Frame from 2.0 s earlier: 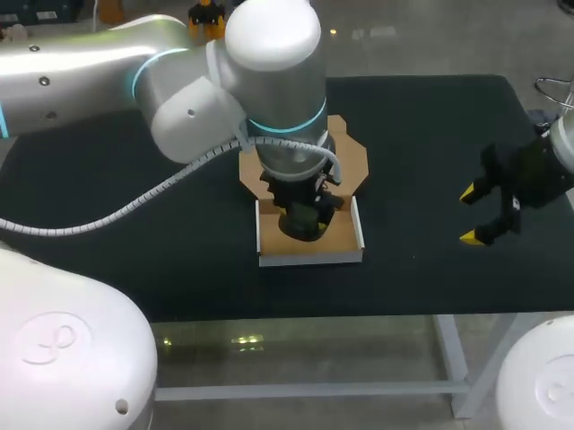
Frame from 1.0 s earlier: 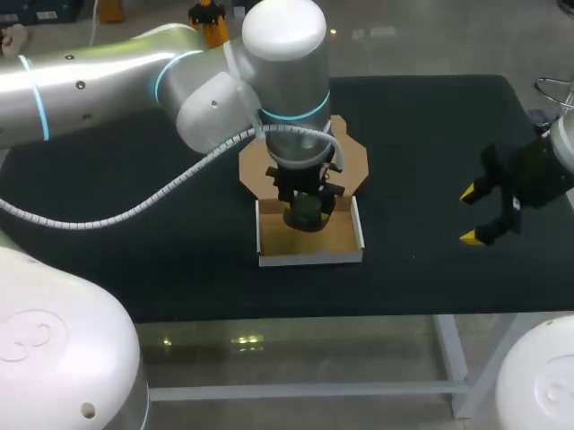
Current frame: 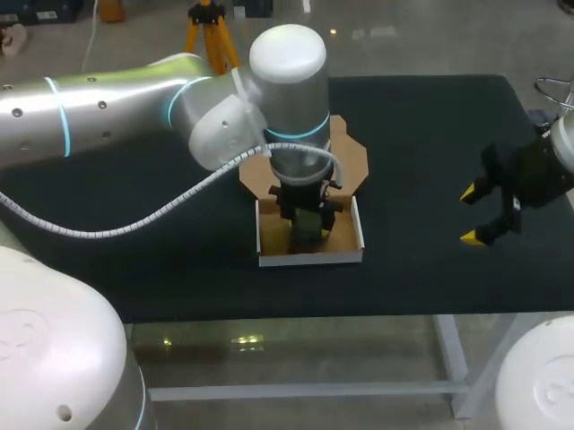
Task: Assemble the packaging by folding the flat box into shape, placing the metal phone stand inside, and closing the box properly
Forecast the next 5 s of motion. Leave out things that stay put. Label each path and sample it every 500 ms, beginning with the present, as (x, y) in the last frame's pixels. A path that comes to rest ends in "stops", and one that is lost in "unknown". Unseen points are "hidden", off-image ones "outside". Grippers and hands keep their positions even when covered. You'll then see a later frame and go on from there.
cardboard box: (306, 193) (306, 194) (306, 194) (306, 194) (306, 194) (306, 194) (306, 203) (307, 209) stops
dark metal phone stand: (307, 230) (308, 233) (309, 235) (309, 235) (309, 235) (309, 235) (310, 245) (310, 252) stops
robot's left gripper: (308, 224) (309, 230) (306, 226) (301, 227) (308, 236) (310, 249) (309, 262) (311, 266) (308, 233) (286, 205) (274, 202)

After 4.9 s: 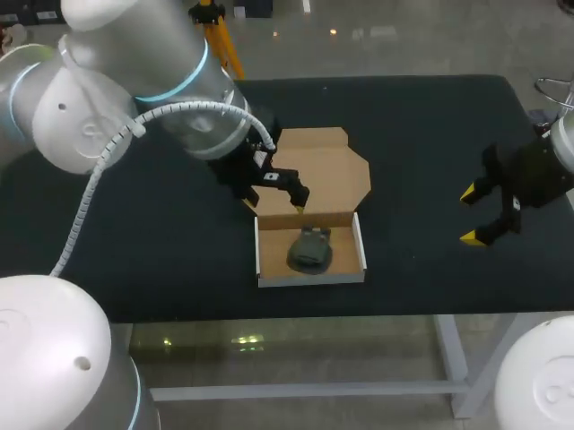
robot's left gripper: (276, 202) (257, 196) (231, 188) (224, 181) (226, 180) (220, 175) (229, 176) (249, 183) (262, 184) (265, 185) (266, 185)
robot's right gripper: (469, 216) (463, 202) (446, 170) (431, 150) (417, 137) (402, 129) (396, 125) (393, 124) stops

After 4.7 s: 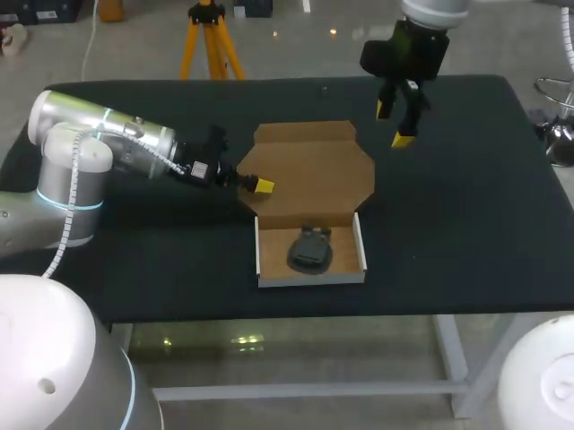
cardboard box: (308, 205) (308, 205) (308, 205) (309, 207) (309, 207) (305, 206) (309, 214) stops
robot's right gripper: (391, 126) (389, 126) (388, 127) (387, 127) (385, 121) (376, 119) (373, 119) (371, 118) (368, 118) (358, 104) (333, 106)

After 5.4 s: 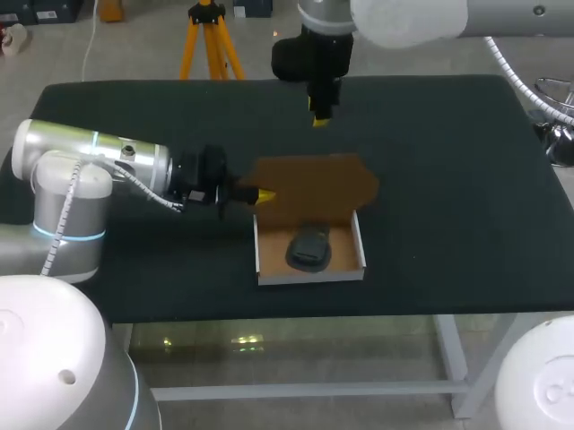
robot's right gripper: (318, 111) (314, 117) (316, 118) (309, 130) (308, 143) (310, 152) (308, 162) (307, 166) (304, 169) (300, 167) (306, 145)

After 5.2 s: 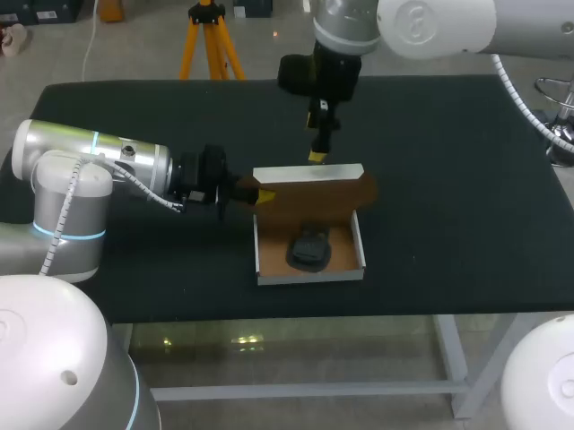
cardboard box: (309, 223) (311, 227) (313, 231) (315, 234) (315, 237) (315, 240) stops
robot's left gripper: (267, 192) (267, 192) (271, 198) (272, 205) (270, 205) (272, 213) (273, 218) (275, 223) (274, 226) (272, 227) (266, 228)
robot's right gripper: (315, 137) (319, 140) (330, 138) (342, 143) (345, 145) (353, 166) (363, 173) (368, 186) (367, 209) (368, 218) (367, 221)

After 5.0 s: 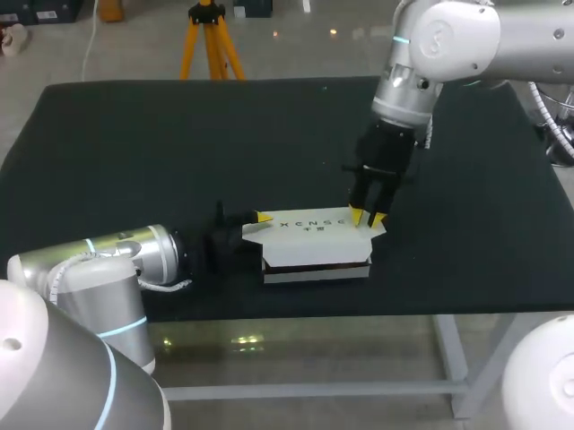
robot's left gripper: (266, 228) (256, 230) (239, 230) (212, 210) (224, 196) (227, 183) (236, 183) (253, 190) (258, 194) (264, 211) (264, 221)

